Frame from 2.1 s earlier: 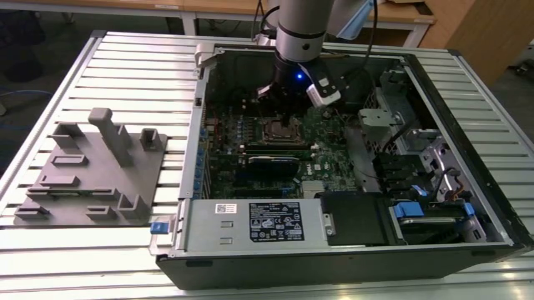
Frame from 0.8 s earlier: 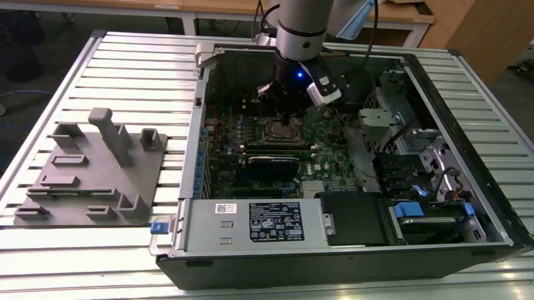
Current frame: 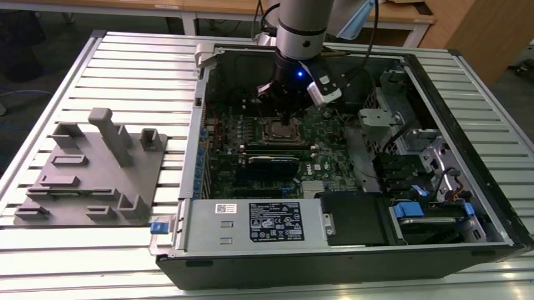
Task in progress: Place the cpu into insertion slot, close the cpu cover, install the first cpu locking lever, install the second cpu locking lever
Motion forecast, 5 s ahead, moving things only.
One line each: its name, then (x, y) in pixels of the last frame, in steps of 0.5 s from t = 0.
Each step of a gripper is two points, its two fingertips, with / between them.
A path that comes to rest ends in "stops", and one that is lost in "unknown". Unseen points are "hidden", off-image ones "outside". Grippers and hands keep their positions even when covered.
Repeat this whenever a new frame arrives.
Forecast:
gripper: (285, 126)/(284, 126) (285, 126)/(284, 126) (285, 126)/(284, 126) (285, 123)/(285, 123) (286, 120)/(286, 120) (286, 119)/(286, 119) (283, 119)/(283, 120) (278, 120)/(278, 120) (273, 120)/(273, 120) stops

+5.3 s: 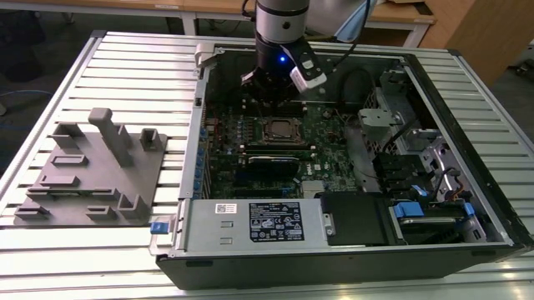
gripper: (273, 117)/(273, 117) (270, 117)/(270, 117) (267, 117)/(267, 117) (267, 116)/(267, 116) (266, 115)/(266, 115) (263, 114)/(263, 114) (261, 113)/(261, 113) (260, 112)/(260, 112) (260, 110)/(260, 110) (260, 109)/(260, 109) (255, 109)/(255, 109)

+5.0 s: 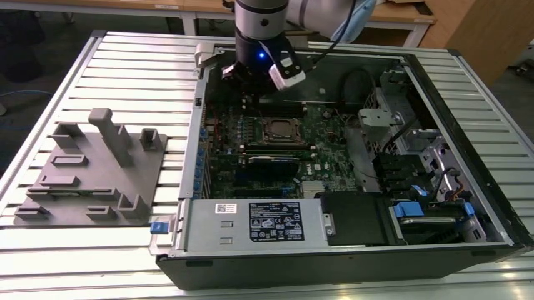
metal cpu locking lever: (258, 110) (258, 110) (258, 110) (258, 110) (259, 109) (262, 108) (266, 109) (271, 110) (275, 111) stops
gripper: (255, 109)/(255, 109) (250, 108)/(250, 108) (248, 102)/(248, 102) (248, 101)/(248, 101) (250, 101)/(250, 101) (257, 101)/(257, 101) (265, 101)/(265, 101) (269, 101)/(269, 101) stops

